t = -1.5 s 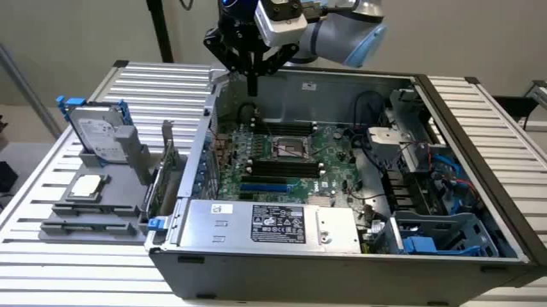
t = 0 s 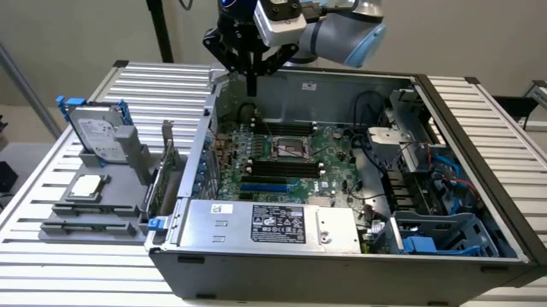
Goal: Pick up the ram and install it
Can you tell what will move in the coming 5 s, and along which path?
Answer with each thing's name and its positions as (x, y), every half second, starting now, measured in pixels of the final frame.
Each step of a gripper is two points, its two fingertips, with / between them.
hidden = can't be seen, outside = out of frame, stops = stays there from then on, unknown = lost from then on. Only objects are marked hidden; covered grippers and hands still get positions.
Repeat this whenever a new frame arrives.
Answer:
gripper: (252, 91)/(252, 91) (241, 92)/(240, 92) (226, 93)/(225, 93) (210, 94)/(210, 94) (195, 96)/(195, 95) (180, 97)/(179, 97) (165, 99)/(164, 99) (150, 101)/(150, 101) (137, 104)/(136, 104) (125, 106)/(124, 106) (116, 111)/(116, 111)

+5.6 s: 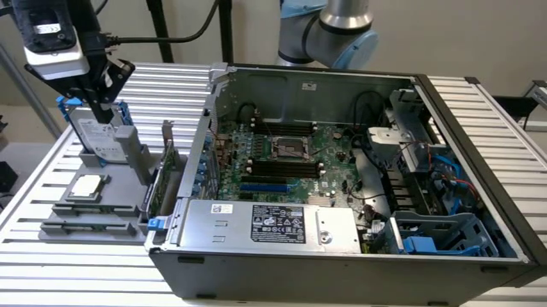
gripper: (107, 118)/(106, 118) (98, 124)/(98, 124) (89, 130)/(89, 130) (80, 136)/(80, 136) (70, 141)/(70, 141) (60, 147)/(60, 147) (55, 150)/(54, 149) stops

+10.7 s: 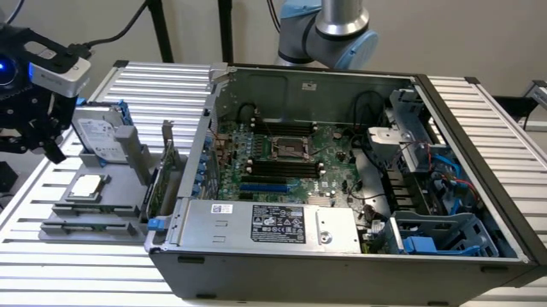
gripper: (58, 157)/(57, 157) (58, 157)/(58, 158) (58, 158)/(58, 158) (58, 159)/(58, 159) (57, 161)/(57, 162) (57, 164)/(57, 164) (58, 165)/(58, 165) (59, 166)/(59, 167) (59, 169)/(59, 169) (59, 170)/(53, 178) (60, 172)/(50, 187)

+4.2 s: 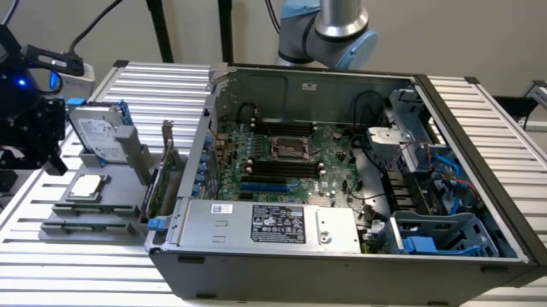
gripper: (58, 171)/(58, 171) (59, 171)/(51, 181) (61, 174)/(51, 189) (66, 179)/(56, 194) (70, 183)/(61, 197) (73, 187)/(64, 201) (75, 191)/(67, 206) (77, 195)/(69, 210) (79, 200)/(71, 215) (81, 205)/(73, 220) (83, 209)/(75, 224)

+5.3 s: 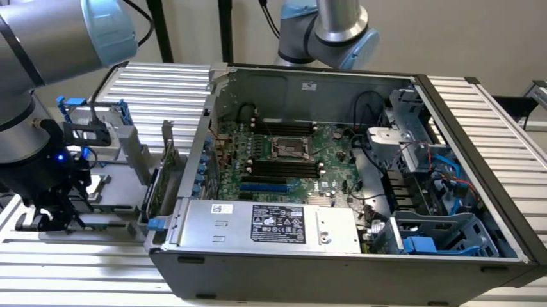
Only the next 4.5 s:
gripper: (85, 211)/(77, 226) (87, 215)/(80, 229) (90, 217)/(83, 232) (92, 219)/(85, 234) (93, 219)/(86, 233) stops

